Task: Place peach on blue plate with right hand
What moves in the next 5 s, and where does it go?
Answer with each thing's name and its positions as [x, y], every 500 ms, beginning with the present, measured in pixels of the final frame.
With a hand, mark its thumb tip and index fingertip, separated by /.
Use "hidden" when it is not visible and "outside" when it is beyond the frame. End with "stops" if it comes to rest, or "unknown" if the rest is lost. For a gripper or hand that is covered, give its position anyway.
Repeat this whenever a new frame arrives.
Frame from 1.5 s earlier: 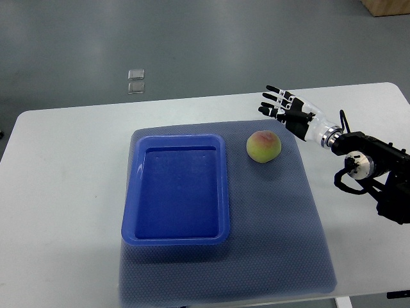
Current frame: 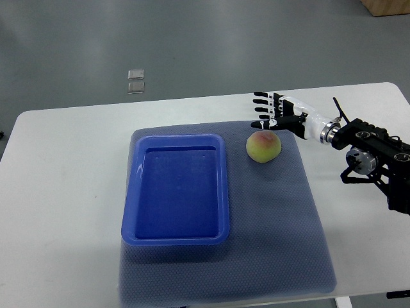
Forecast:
yellow-red peach: [263, 146] [263, 146] [263, 146] [263, 146] [263, 146] [260, 143] [230, 156] [200, 169] [176, 179] stops
black and white robot hand: [252, 125]/[254, 94] [256, 132]/[246, 94] [265, 150]/[243, 113] [272, 161]/[247, 128] [270, 160]/[247, 129] [266, 157]/[250, 128] [239, 169]/[218, 143] [211, 181]/[185, 158] [193, 187]/[164, 165] [218, 158]/[196, 136] [243, 129]/[228, 106]

